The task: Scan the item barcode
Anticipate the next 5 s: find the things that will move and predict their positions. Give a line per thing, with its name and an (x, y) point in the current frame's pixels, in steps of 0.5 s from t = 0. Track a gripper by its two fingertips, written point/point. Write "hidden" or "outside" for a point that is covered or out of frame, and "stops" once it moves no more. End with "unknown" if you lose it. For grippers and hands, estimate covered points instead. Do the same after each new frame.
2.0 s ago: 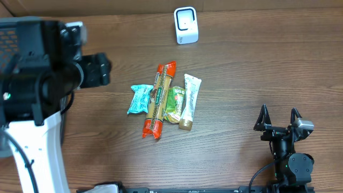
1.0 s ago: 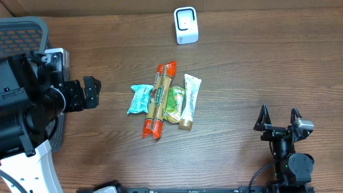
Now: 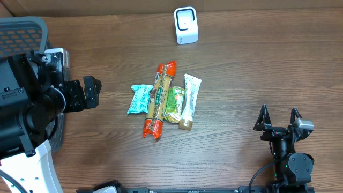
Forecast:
robot's right gripper: (264, 106)/(292, 109) (264, 106)/(292, 109) (264, 106)/(292, 109) (264, 106)/(292, 109) (264, 106)/(292, 109) (264, 106)/(292, 109) (254, 109)/(282, 107) (251, 97)/(278, 94) (237, 87)/(260, 86) (224, 94)/(241, 89) (204, 75)/(224, 75)

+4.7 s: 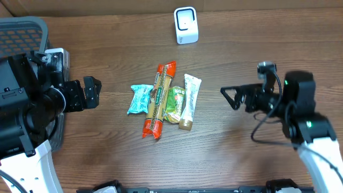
white tube with gold cap: (190, 102) (190, 102) (190, 102) (189, 102) (187, 101) (202, 103) (219, 103) (215, 103) stops
robot's right gripper: (220, 88)/(239, 85) (194, 85)/(214, 87) (189, 91)/(204, 95) (186, 91)/(199, 97) (189, 91)/(192, 92) (210, 96)/(210, 96) (222, 89)/(222, 89) (198, 94)/(219, 92) (204, 102)/(225, 97) (205, 110)/(225, 107) (207, 108)/(220, 106)

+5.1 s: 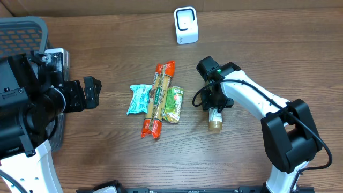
white tube with gold cap: (215, 103) (215, 103) (212, 104) (213, 106) (215, 109) (216, 110) (216, 110) (215, 110) (214, 107) (222, 103) (229, 100)
robot's right gripper: (207, 108)/(220, 106) (199, 109)/(214, 110) (197, 77)/(214, 75) (206, 81)/(219, 76) (233, 97)/(246, 96) (225, 95)/(239, 94) (202, 103)/(215, 99) (188, 127)/(199, 122) (189, 115)/(200, 110) (207, 96)/(219, 95) (208, 80)/(221, 81)

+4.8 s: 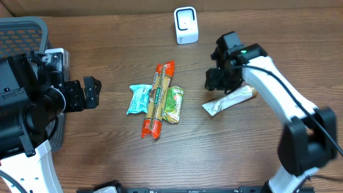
white tube with gold cap: (229, 100) (229, 100) (229, 100) (229, 100) (228, 102) (228, 103) (223, 102) (212, 89) (211, 86) (212, 51) (209, 18)
robot's right gripper: (206, 87)/(219, 87) (211, 85)/(226, 91) (214, 97)/(230, 106) (218, 107)/(235, 112) (222, 107)/(241, 111) (223, 111)/(226, 112) (215, 107)/(217, 108) (208, 96)/(210, 96) (208, 95)/(209, 95) (212, 61)/(214, 60) (213, 14)/(215, 13)

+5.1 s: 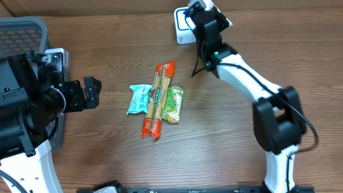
white tube with gold cap: (208, 12) (207, 14) (205, 16) (203, 18) (200, 18) (205, 15) (219, 22) (256, 54) (272, 75) (271, 86) (271, 90)
robot's right gripper: (213, 12)/(215, 10) (214, 20)/(214, 18) (212, 21)/(213, 20) (211, 21)/(212, 20) (207, 21)/(208, 20) (212, 19)/(213, 18) (229, 15)/(231, 14) (252, 67)/(255, 67) (266, 91)/(268, 91) (266, 97)/(268, 97) (267, 98)/(269, 98)

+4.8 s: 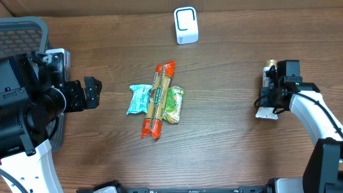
white tube with gold cap: (269, 90) (274, 90) (274, 94) (279, 97) stops
green snack packet: (173, 105) (173, 105) (173, 105) (173, 105) (173, 105) (173, 105) (173, 105) (172, 105) (182, 104) (193, 92) (203, 80)
robot's right gripper: (265, 99)/(267, 99) (272, 98)/(274, 98) (267, 96)/(279, 99) (255, 78)/(279, 84) (216, 70)/(235, 73) (184, 89)/(203, 90) (174, 100)/(186, 101) (174, 107)/(182, 109) (184, 107)/(184, 107) (197, 94)/(197, 94) (214, 82)/(214, 82)

